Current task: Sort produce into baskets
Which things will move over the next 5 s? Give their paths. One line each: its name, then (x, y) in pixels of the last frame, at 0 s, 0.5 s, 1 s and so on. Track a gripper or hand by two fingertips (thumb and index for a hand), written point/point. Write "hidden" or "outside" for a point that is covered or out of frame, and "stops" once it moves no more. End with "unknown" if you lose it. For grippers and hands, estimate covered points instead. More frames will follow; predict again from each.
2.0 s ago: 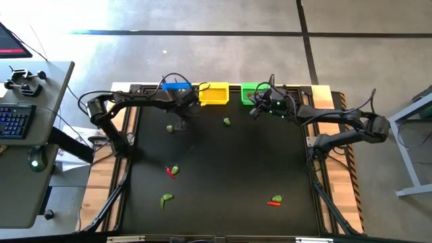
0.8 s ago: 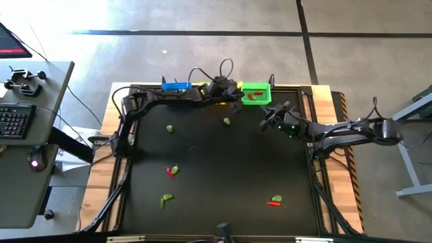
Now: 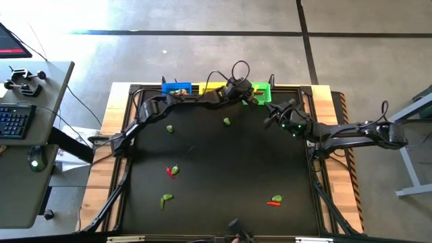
left gripper: (254, 98)/(254, 101) (253, 97)/(253, 99) (252, 96)/(252, 99) (252, 95)/(253, 101) (252, 95)/(253, 101) (243, 105)/(242, 112) (233, 115)/(232, 122) (203, 139)/(200, 146) (175, 182)/(168, 187) (162, 205)/(154, 208) (163, 206)/(156, 209)

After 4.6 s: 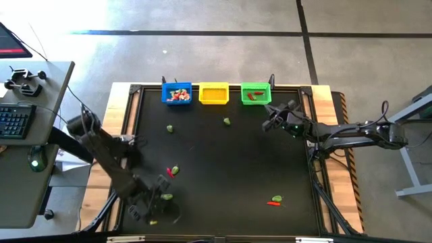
slender green chili: hidden hidden hidden hidden hidden (194, 168) (221, 131) (244, 99) hidden hidden hidden
left gripper: (161, 208)/(153, 211) (163, 205)/(156, 208) (165, 203)/(159, 206) (163, 205)/(159, 206) (170, 196)/(167, 198) (193, 167)/(192, 170) (221, 131)/(220, 134) (244, 99)/(244, 101) (257, 95)/(258, 97) (256, 95)/(257, 97) (253, 95)/(254, 97)

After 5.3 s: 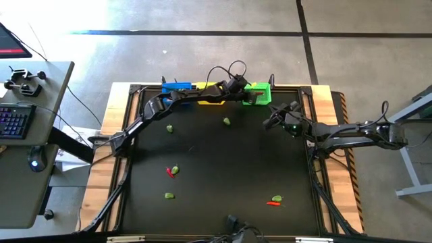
left gripper: (252, 95)/(252, 98) (252, 94)/(253, 99) (259, 90)/(260, 97) (261, 102)/(261, 109) (245, 105)/(244, 108) (227, 116)/(227, 118) (217, 122)/(217, 124) (217, 125)/(217, 127) (214, 125)/(214, 127) (206, 125)/(206, 127) (198, 125)/(198, 127)
right gripper: (267, 106)/(269, 105) (268, 106)/(269, 105) (268, 106)/(269, 105) (267, 110)/(269, 109) (263, 122)/(264, 121) (259, 148)/(259, 146) (260, 173)/(259, 170) (269, 205)/(263, 198) (271, 203)/(269, 199) (257, 184)/(256, 182) (229, 128)/(229, 125)

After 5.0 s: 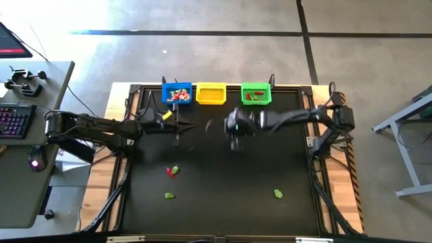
curved red chili: (170, 173) (170, 173) (170, 173) (170, 173) (170, 173) (171, 174) (175, 176) (178, 179) (197, 154) (216, 129) (229, 117)
left gripper: (198, 125)/(198, 127) (196, 128)/(196, 130) (192, 135)/(192, 138) (181, 159)/(177, 165) (176, 168)/(170, 173) (174, 172)/(168, 176) (175, 174)/(171, 177) (177, 175)/(175, 178) (196, 153)/(195, 156) (216, 130)/(215, 133) (228, 119)/(227, 121)
right gripper: (229, 128)/(229, 125) (245, 99)/(245, 96) (248, 93)/(249, 90) (248, 94)/(250, 89) (248, 95)/(252, 89) (249, 98)/(253, 91) (250, 102)/(254, 95) (251, 107)/(255, 99) (241, 114)/(245, 105) (231, 121)/(235, 111) (225, 124)/(230, 114)

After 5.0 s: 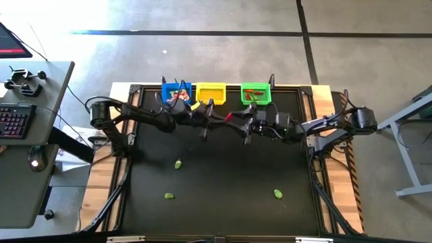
curved red chili: (229, 117) (231, 114) (236, 107) hidden hidden hidden (250, 92) stops
left gripper: (228, 119)/(227, 122) (228, 118)/(227, 123) (226, 119)/(225, 127) (217, 128)/(217, 133) (209, 136)/(208, 139) (196, 147)/(193, 150) (185, 161)/(180, 167) (181, 162)/(176, 167) (183, 155)/(181, 159) (195, 128)/(194, 132) (208, 101)/(208, 105)
right gripper: (225, 124)/(230, 113) (229, 117)/(231, 114) (235, 108)/(237, 105) (241, 102)/(243, 99) (248, 96)/(250, 93) (249, 95)/(252, 89) (250, 97)/(254, 90) (253, 102)/(258, 95) stops

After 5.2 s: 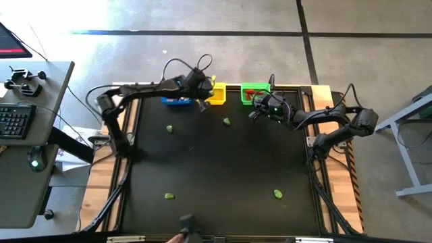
plump green pepper: (278, 194) (278, 194) (278, 194) (278, 194) (278, 194) (278, 194) (278, 194) hidden hidden hidden (227, 167)
left gripper: (212, 92)/(213, 96) (218, 90)/(219, 94) (219, 92)/(220, 96) (218, 91)/(222, 97) (215, 95)/(217, 100) (210, 100)/(211, 103) (202, 113)/(202, 115) (201, 118)/(201, 120) (199, 118)/(199, 120) (195, 118)/(195, 120) (191, 117)/(191, 119)
right gripper: (252, 103)/(257, 97) (252, 104)/(257, 97) (252, 104)/(257, 97) (252, 104)/(257, 97) (249, 123)/(252, 117) (246, 146)/(246, 143) (265, 183)/(261, 174) (278, 195)/(273, 188) (270, 192)/(266, 187) (245, 179)/(243, 176) (225, 169)/(224, 167)
hand on the left: (186, 240)/(182, 234) (193, 231)/(190, 223) (195, 228)/(192, 221) (197, 224)/(195, 216) outside outside outside outside outside outside outside

